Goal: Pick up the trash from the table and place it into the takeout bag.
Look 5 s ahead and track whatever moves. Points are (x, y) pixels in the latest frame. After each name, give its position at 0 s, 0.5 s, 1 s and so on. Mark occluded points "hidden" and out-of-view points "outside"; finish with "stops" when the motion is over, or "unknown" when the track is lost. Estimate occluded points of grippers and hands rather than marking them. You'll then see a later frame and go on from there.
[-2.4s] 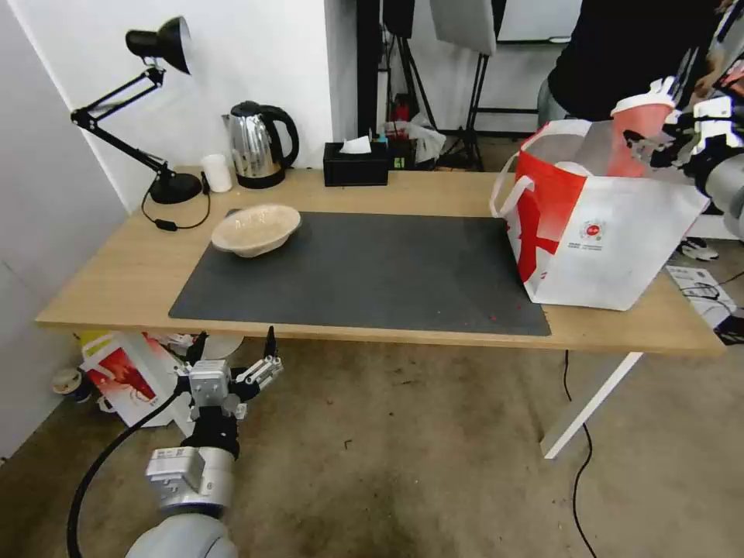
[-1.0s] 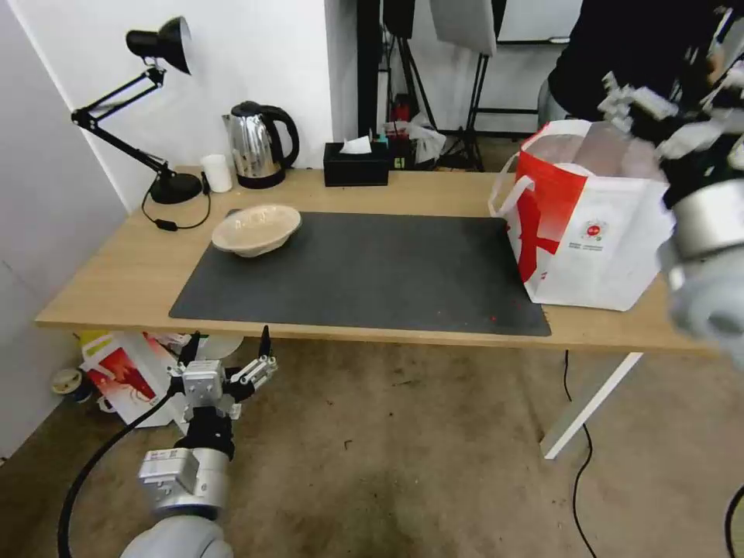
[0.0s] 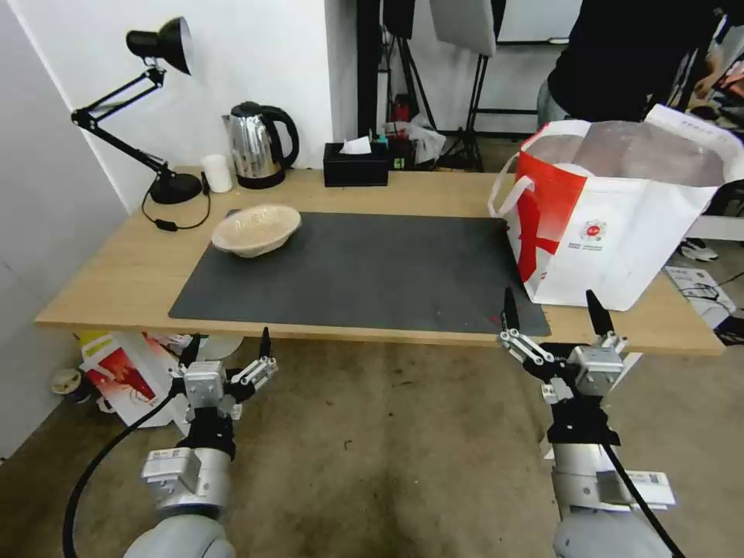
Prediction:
robot's left gripper: (232, 343) (231, 343) (230, 344) (230, 343) (228, 342) (227, 342) (228, 342) (228, 342) (228, 341) (228, 335) (184, 290)
robot's right gripper: (549, 302) (569, 330) (556, 346) (552, 356) (545, 363) (537, 376) (535, 377) (538, 370) stops

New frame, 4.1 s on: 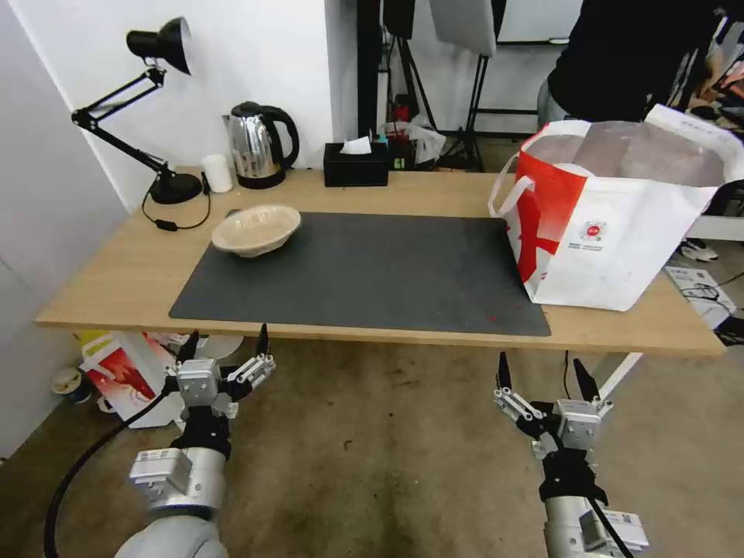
robot's left gripper: (230, 340) (224, 330) (174, 282) (191, 252) (214, 242) (194, 255) (192, 258) (212, 249) (238, 243) stops

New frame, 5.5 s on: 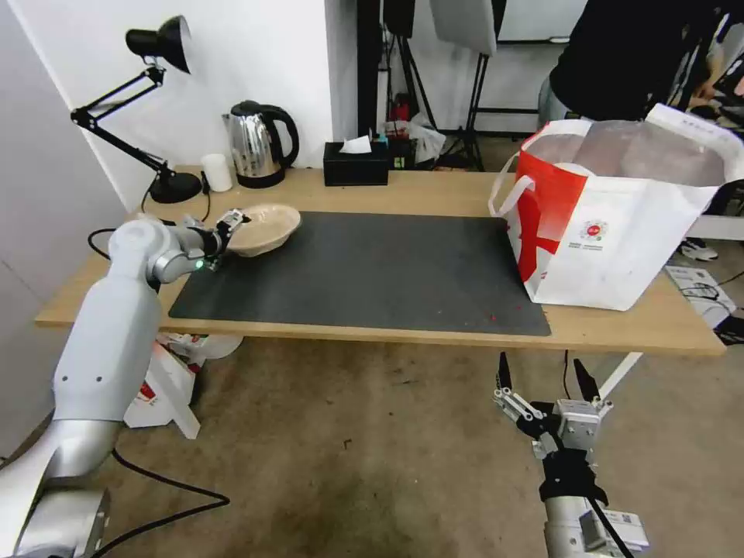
beige paper bowl: (256, 230) (259, 231) (259, 230) (257, 228) (280, 186) (337, 86) (419, 32) (538, 44) (572, 93) (559, 133) (560, 142)
robot's left gripper: (238, 240) (242, 245) (242, 249) (239, 249) (236, 212) (276, 97) (375, 33) (494, 57) (532, 96) (517, 138) (510, 153)

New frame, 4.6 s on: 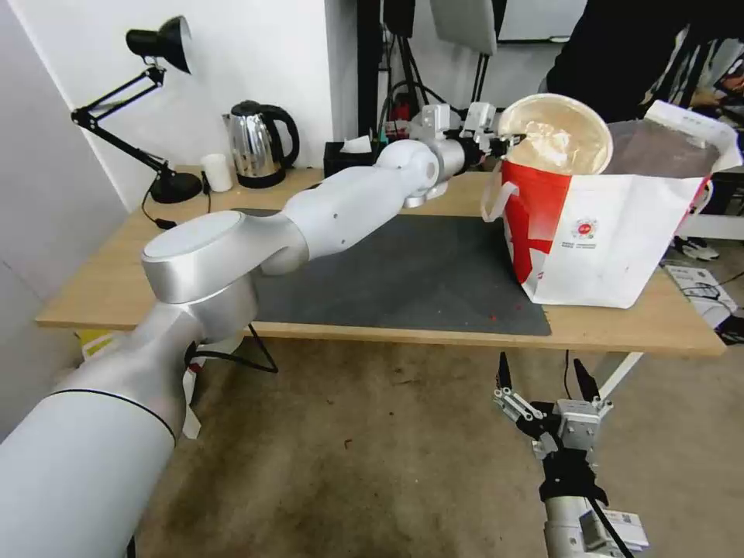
beige paper bowl: (555, 139) (561, 142) (568, 145) (574, 143) (578, 145) (581, 148) (584, 150) (583, 149) (580, 148) stops
robot's left gripper: (514, 142) (513, 155) (531, 154) (527, 149) (531, 144) (561, 117) (568, 113) (594, 98) (605, 42) outside outside

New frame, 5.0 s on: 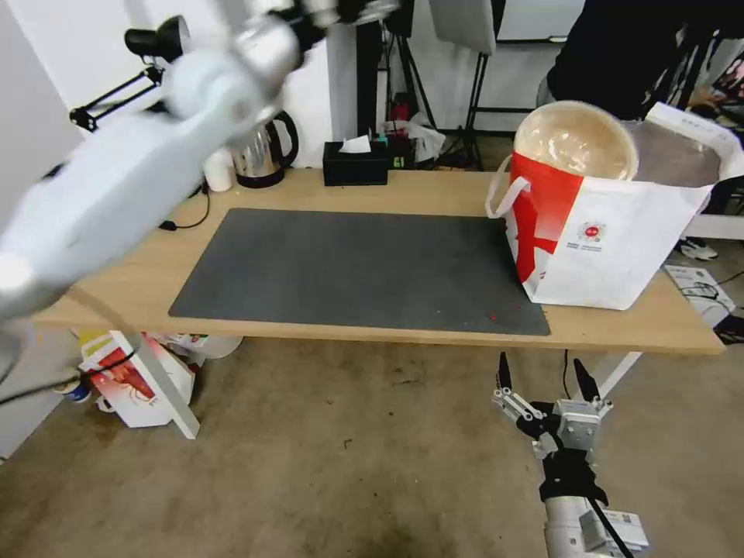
robot's left gripper: outside (199, 94) (200, 212) (220, 267) (239, 314) (248, 349) stops

